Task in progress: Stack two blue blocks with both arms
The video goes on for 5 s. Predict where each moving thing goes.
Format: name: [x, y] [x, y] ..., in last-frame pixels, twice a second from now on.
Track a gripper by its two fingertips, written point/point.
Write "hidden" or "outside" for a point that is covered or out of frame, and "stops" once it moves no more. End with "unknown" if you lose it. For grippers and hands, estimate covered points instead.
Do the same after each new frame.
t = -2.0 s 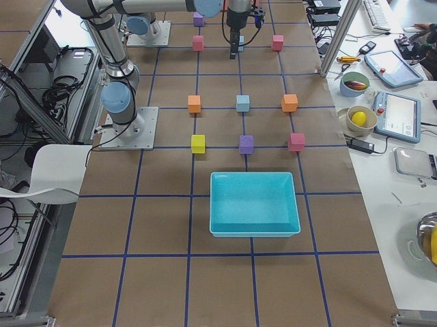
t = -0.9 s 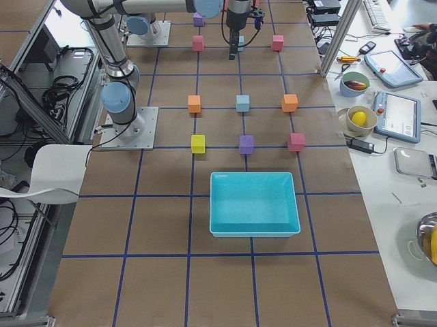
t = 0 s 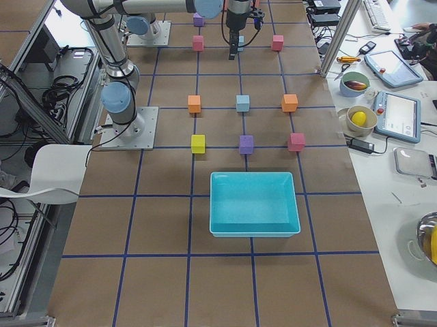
light blue block: [242, 103] [242, 103] [242, 103] [242, 103] [242, 103] [242, 101] [241, 91] [240, 81] [239, 73] stops
left gripper: [231, 60]/[232, 53] [237, 71]/[238, 64] [243, 82]/[244, 75] [248, 93]/[249, 85] [247, 101]/[248, 94] [246, 107]/[246, 100] [244, 96]/[244, 89] [242, 85]/[242, 78] [240, 76]/[240, 70] stops

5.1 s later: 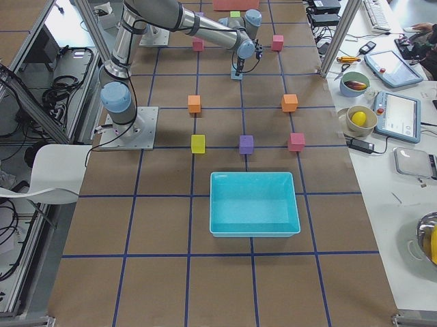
light blue block: hidden [238, 44] [238, 44] [238, 44] [238, 44] [238, 47] [238, 50] [238, 55] [238, 61] stops
left gripper: [238, 76]/[238, 67] [241, 73]/[241, 65] [245, 71]/[246, 63] [244, 67]/[245, 60] [237, 63]/[237, 57] [234, 63]/[235, 57] [230, 63]/[232, 57] [229, 64]/[233, 61] [228, 64]/[236, 66] stops
right gripper: outside [236, 32]/[236, 26] [236, 41]/[236, 34] [237, 47]/[237, 40] [238, 47]/[238, 41] [238, 50]/[238, 44] [238, 52]/[238, 46] [237, 57]/[237, 51] [237, 63]/[237, 57] stops

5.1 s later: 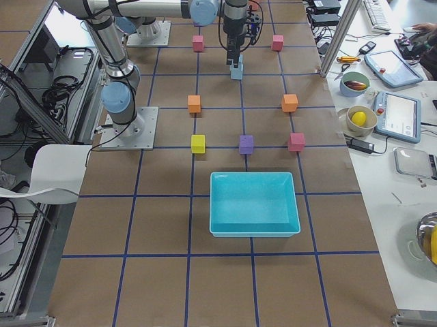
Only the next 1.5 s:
left gripper: [228, 64]/[236, 67] [229, 64]/[233, 64] [229, 64]/[231, 60] [229, 64]/[230, 58]
right gripper: [236, 64]/[236, 57] [236, 54]/[236, 47] [235, 45]/[235, 38] [235, 40]/[235, 33]

